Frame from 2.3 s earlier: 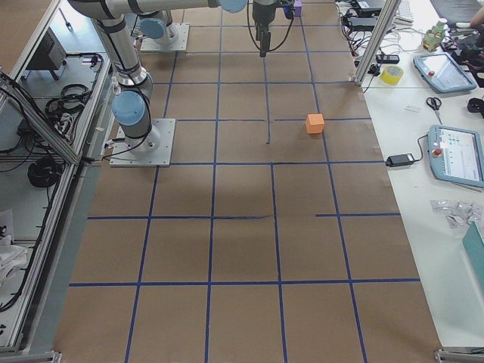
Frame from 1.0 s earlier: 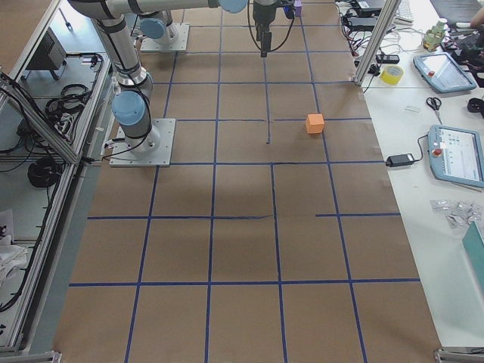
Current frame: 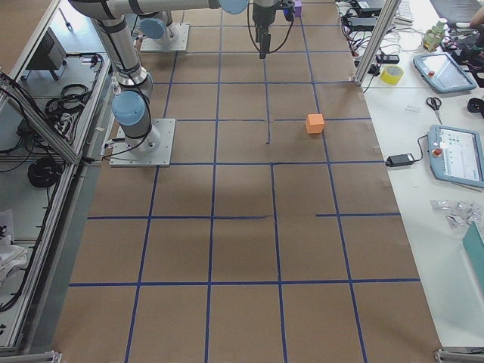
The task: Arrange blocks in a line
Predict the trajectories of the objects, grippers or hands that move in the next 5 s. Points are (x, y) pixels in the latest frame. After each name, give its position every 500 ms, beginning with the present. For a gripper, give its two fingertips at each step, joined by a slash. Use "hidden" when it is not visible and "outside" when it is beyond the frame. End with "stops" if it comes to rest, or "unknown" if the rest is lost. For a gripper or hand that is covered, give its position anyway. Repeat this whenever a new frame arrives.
orange block: (315, 123) (315, 123) (315, 123) (315, 123) (315, 123) (315, 123) (315, 123) (315, 122) (316, 114) (315, 105) (306, 89)
robot's right gripper: (259, 44)/(262, 59) (257, 48)/(260, 63) (273, 62)/(276, 77) (297, 82)/(301, 97) (306, 101)/(311, 115) (311, 111)/(315, 125) (314, 110)/(318, 125) (314, 115)/(318, 130) (316, 119)/(319, 128) (317, 101)/(319, 110) (310, 80)/(311, 88)

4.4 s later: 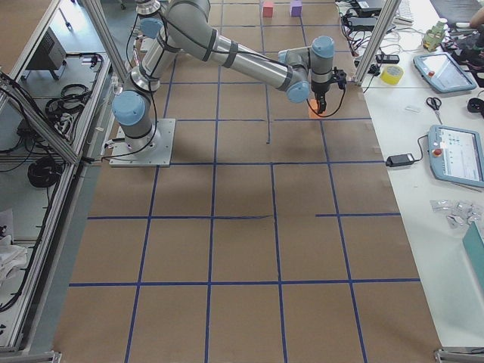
orange block: (317, 108) (308, 93) (299, 77) (292, 71) (289, 72) stops
robot's left gripper: outside outside outside outside outside outside outside outside outside (274, 23)/(273, 32) (282, 58)/(280, 67)
robot's right gripper: (318, 107)/(320, 116) (313, 83)/(313, 91) (301, 72)/(300, 79) (294, 70)/(294, 77) (291, 70)/(291, 77) (290, 71)/(291, 78) (290, 65)/(290, 77) (294, 54)/(295, 67) (295, 51)/(294, 66) (292, 46)/(292, 61) (280, 47)/(279, 63)

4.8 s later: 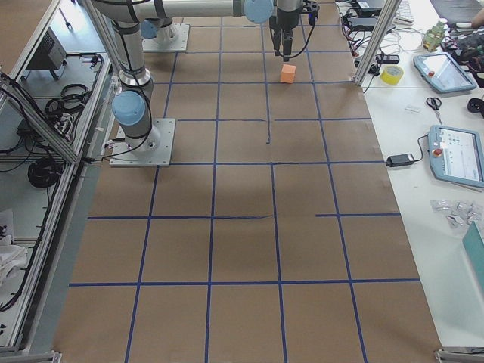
orange block: (287, 73) (288, 74) (288, 74) (293, 58) (300, 27) hidden hidden hidden hidden hidden hidden
robot's left gripper: (280, 47)/(278, 56) (284, 67)/(281, 77) (288, 72)/(286, 81) (294, 65)/(293, 70) (301, 27)/(301, 32) outside/(293, 2) outside outside (284, 1)/(284, 5) (283, 5)/(283, 9) (283, 7)/(283, 10)
robot's right gripper: (286, 47)/(286, 62) (274, 49)/(274, 64) (271, 50)/(272, 65) (267, 51)/(268, 66) (267, 50)/(268, 65) stops

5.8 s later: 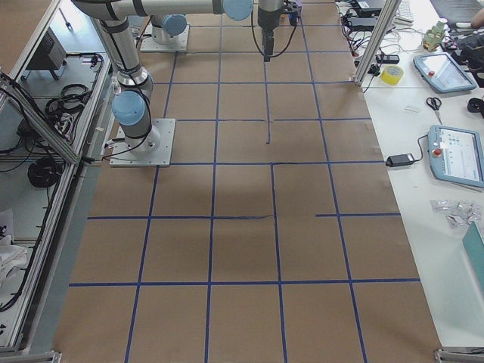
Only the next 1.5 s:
robot's left gripper: (281, 6)/(281, 12) outside/(282, 3) outside outside/(273, 7)

